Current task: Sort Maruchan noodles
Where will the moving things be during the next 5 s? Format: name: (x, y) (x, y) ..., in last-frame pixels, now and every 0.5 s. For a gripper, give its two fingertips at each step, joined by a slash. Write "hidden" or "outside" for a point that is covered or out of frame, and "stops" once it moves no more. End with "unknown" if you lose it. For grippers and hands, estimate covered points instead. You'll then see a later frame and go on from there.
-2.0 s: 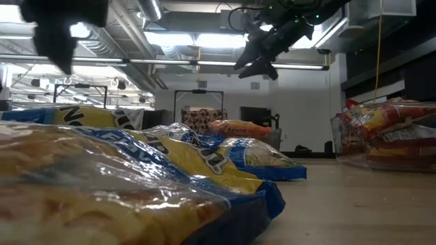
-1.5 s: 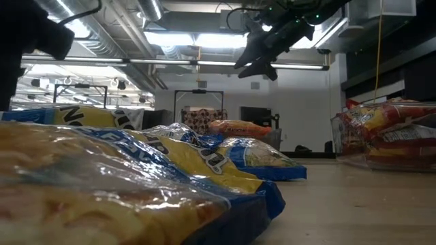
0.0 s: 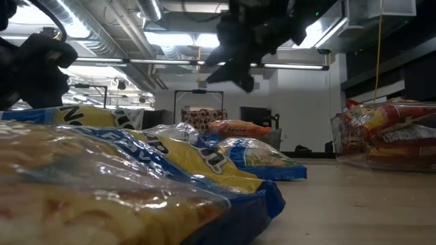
orange Maruchan noodle packet: hidden hidden (92, 144) (95, 129) (102, 108) (131, 82) (137, 54) (141, 31) (146, 24) (151, 17) (156, 13)
blue and yellow noodle packet: (253, 160) (261, 160) stops
blue noodle packet with white nutrition label: (181, 142) (189, 142) (191, 142) stops
robot's left gripper: (37, 159)/(65, 135) (44, 166)/(67, 138) (60, 151)/(70, 137) (85, 120)/(86, 119) (108, 85)/(108, 85) (129, 54)/(129, 53) (133, 32)/(133, 32) (134, 1)/(134, 1) (136, 2)/(136, 1) outside outside
robot's right gripper: (204, 64)/(207, 79) (138, 96)/(155, 130) (128, 105)/(149, 144) (126, 97)/(143, 136) (127, 92)/(143, 130) (135, 34)/(141, 71) (171, 21)/(171, 51) (177, 15)/(177, 42) (174, 2)/(175, 26) outside/(173, 21) outside/(167, 14)

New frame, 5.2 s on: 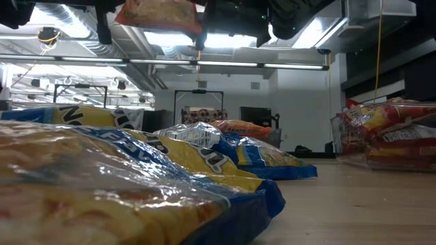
orange Maruchan noodle packet: (159, 13) (160, 15) (170, 21) (206, 54) (242, 88) (272, 116) (276, 122) (275, 125) stops
robot's left gripper: outside outside (139, 0)/outside (131, 4)/outside (128, 11)/outside (128, 12)/(130, 1) (128, 14)/(130, 2) (129, 14)/(131, 3) (129, 20)/(132, 9) (130, 7)/outside (131, 3)/outside
robot's right gripper: outside/(164, 15) (164, 10)/(164, 18) (170, 22)/(170, 23) (243, 69)/(243, 69) (269, 98)/(269, 98) (270, 115)/(271, 115) (275, 120)/(276, 121) (267, 120)/(276, 122) (260, 114)/(269, 116) (241, 77)/(247, 82) (232, 33)/(236, 40)

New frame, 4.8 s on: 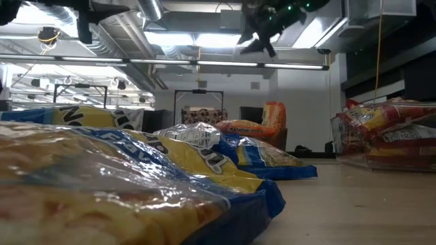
blue and yellow noodle packet: (264, 159) (264, 159) (264, 159) (264, 159) (264, 159) (264, 159) (257, 156) (248, 151) (206, 135) (160, 83) (110, 71)
blue noodle packet with white nutrition label: (194, 142) (194, 142) (194, 142) (194, 142) (194, 142) (194, 142) (192, 139) (188, 137) (185, 143) stops
robot's left gripper: (130, 6)/outside outside outside outside outside outside outside outside outside outside outside
robot's right gripper: (236, 45)/(241, 52) (227, 25)/(231, 34) (212, 3)/(215, 14) outside/(216, 7) (272, 71)/(274, 78) (256, 139)/(280, 154) (232, 157)/(261, 174) (232, 156)/(238, 160) (199, 115)/(199, 115) (163, 63)/(163, 63) (115, 48)/(115, 48)

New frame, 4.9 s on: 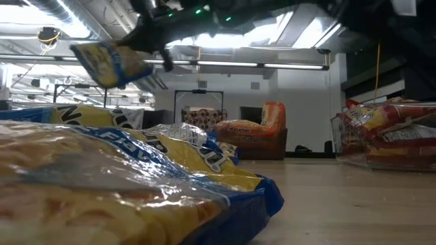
blue and yellow noodle packet: (111, 63) (104, 100) hidden hidden hidden hidden hidden hidden hidden (78, 104) hidden
robot's left gripper: outside outside outside outside (96, 76)/(102, 72) (81, 106)/(89, 103) (92, 125)/(100, 124) (110, 120)/(112, 119) (115, 100)/(115, 100) (82, 89)/(82, 89) (101, 111)/(102, 111)
robot's right gripper: (122, 45)/(122, 45) (111, 85)/(111, 85) (111, 61)/(119, 74) (155, 56)/(165, 66) (211, 32)/(218, 43) (224, 22)/(230, 33) (240, 27)/(246, 35) stops

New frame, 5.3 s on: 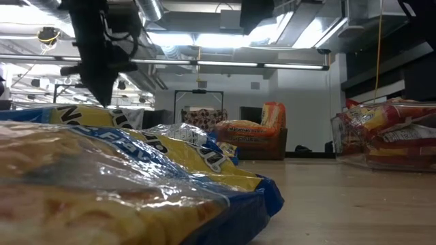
clear plastic bin: hidden hidden hidden hidden hidden (52, 124) (65, 128) (80, 130) (90, 131) stops
robot's left gripper: (109, 108)/(110, 108) (96, 96)/(103, 96) (84, 119)/(97, 119) (84, 131)/(93, 131) (89, 124)/(89, 124) (70, 95)/(70, 95) (79, 128)/(80, 129) (108, 127)/(113, 127) (130, 105)/(139, 99) (109, 41)/(118, 35) (96, 45)/(106, 41)
robot's right gripper: (241, 27)/(246, 34) (243, 28)/(248, 34) (243, 28)/(247, 34) (243, 28)/(247, 34) (243, 28)/(247, 34) (241, 27)/(245, 33) (241, 26)/(244, 33) (240, 26)/(243, 32) (227, 20)/(231, 27) (146, 25)/(157, 35) (130, 57)/(142, 65)

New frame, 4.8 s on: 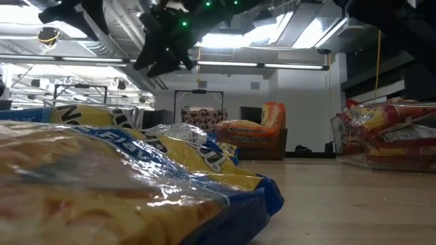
clear plastic bin: (91, 131) (91, 131) (91, 131) (95, 131) (113, 132) (128, 133) (131, 133) (134, 126) (125, 108) (152, 131) (154, 133)
robot's left gripper: (100, 42)/(109, 36) (93, 45)/(103, 42) (91, 47)/(101, 44) (90, 47)/(99, 44) (89, 47)/(99, 44) (88, 46)/(98, 44) (82, 40)/(92, 37) (82, 40)/(91, 37) (79, 40)/(89, 37) stops
robot's right gripper: (135, 66)/(148, 73) (128, 89)/(141, 94) (179, 110)/(190, 106) (134, 84)/(145, 91) (162, 117)/(173, 114) (137, 72)/(148, 78) (132, 113)/(143, 114) (139, 133)/(148, 130) (156, 141)/(160, 138) (147, 114)/(148, 114) (155, 125)/(155, 125)

